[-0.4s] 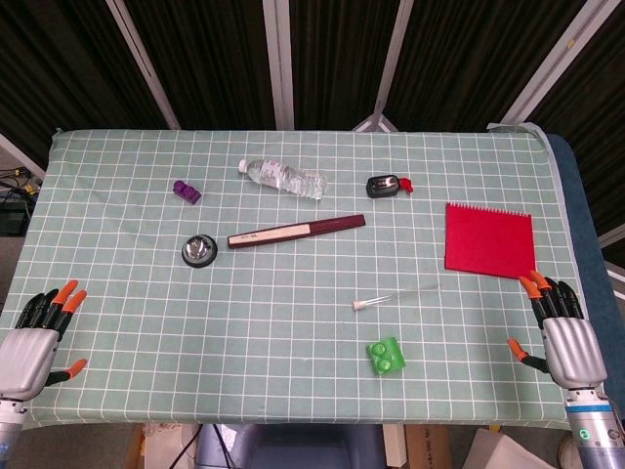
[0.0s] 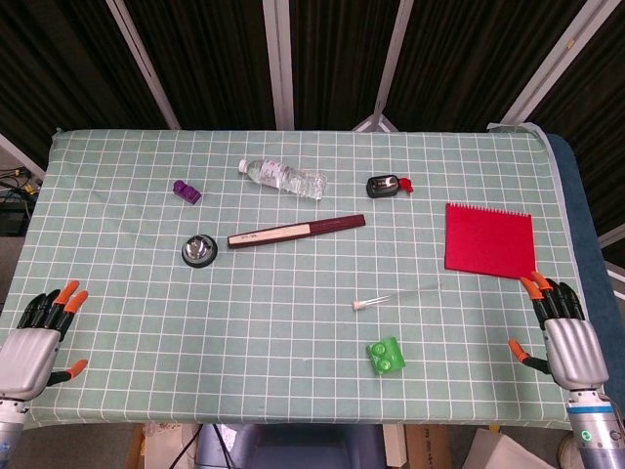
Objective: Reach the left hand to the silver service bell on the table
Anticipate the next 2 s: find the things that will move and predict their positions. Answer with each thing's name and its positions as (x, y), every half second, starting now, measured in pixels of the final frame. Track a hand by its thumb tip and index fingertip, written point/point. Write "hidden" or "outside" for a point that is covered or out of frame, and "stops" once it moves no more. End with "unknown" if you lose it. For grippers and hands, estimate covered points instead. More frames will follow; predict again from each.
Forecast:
left robot hand: (87, 361)/(87, 292) (100, 345)/(106, 284) (148, 297)/(163, 252) (183, 279)/(201, 239) (189, 282)/(205, 242)

